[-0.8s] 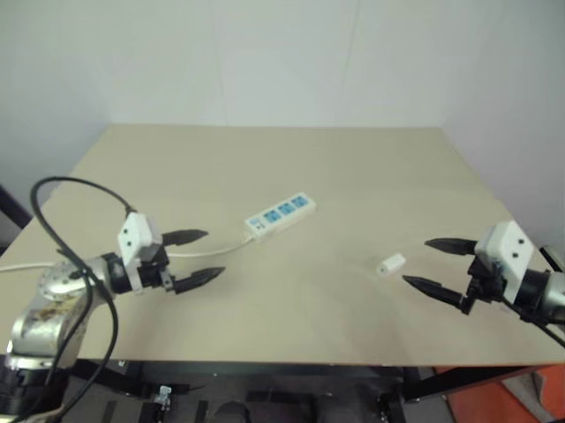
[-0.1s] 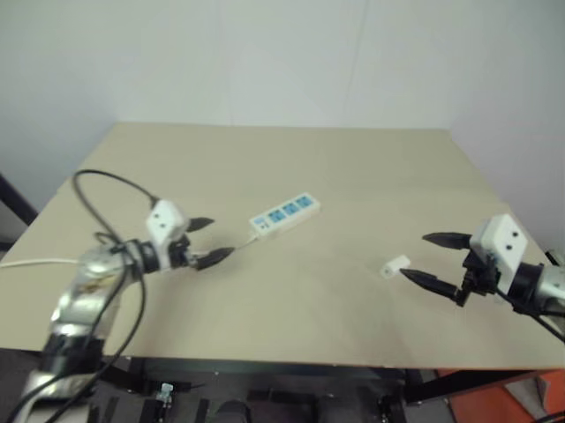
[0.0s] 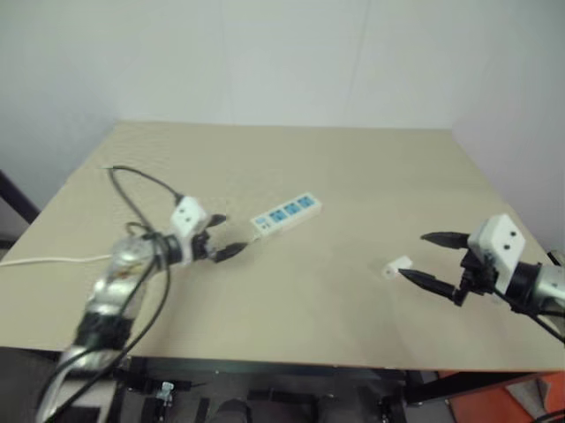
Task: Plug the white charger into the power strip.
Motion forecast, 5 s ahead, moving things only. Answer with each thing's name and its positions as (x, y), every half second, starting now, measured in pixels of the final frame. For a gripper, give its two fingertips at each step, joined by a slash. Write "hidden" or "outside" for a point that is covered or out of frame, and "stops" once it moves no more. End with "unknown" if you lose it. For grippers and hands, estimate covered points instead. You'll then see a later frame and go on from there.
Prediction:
white power strip with blue sockets: (286, 215) (282, 217) (279, 219) (273, 242) (274, 249) (274, 257) (281, 263) (296, 276) (304, 291) (305, 298) (306, 297)
left gripper: (227, 217)/(248, 243) (233, 222)/(253, 245) (239, 227)/(258, 248) (239, 245)/(254, 269) (247, 246)/(262, 273) (255, 246)/(269, 277) (255, 255)/(267, 286) (267, 263)/(275, 295) (273, 274)/(278, 307) (275, 279)/(279, 313) (275, 280)/(280, 313)
right gripper: (419, 236)/(397, 270) (418, 237)/(395, 271) (416, 238)/(393, 273) (415, 242)/(391, 277) (412, 240)/(388, 276) (409, 238)/(386, 274) (408, 230)/(385, 268) (407, 228)/(389, 269) (397, 241)/(397, 281) (382, 253)/(399, 289) (377, 256)/(397, 290)

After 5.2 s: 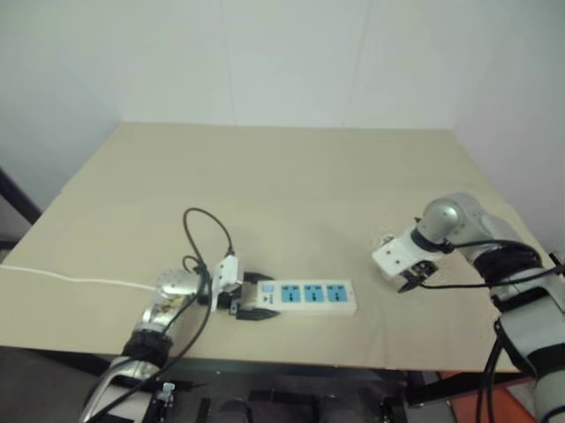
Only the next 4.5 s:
white charger: hidden hidden (323, 221) (294, 264) (292, 270) (289, 276) (291, 281) (297, 283) (295, 286) (292, 286)
right gripper: (378, 257)/(397, 292) (369, 250)/(375, 269) (311, 212)/(309, 226) (282, 256)/(279, 268) (280, 262)/(277, 274) (279, 267)/(276, 280) (280, 271)/(277, 284) (287, 273)/(284, 288) (288, 276)/(282, 300) (286, 276)/(278, 316)

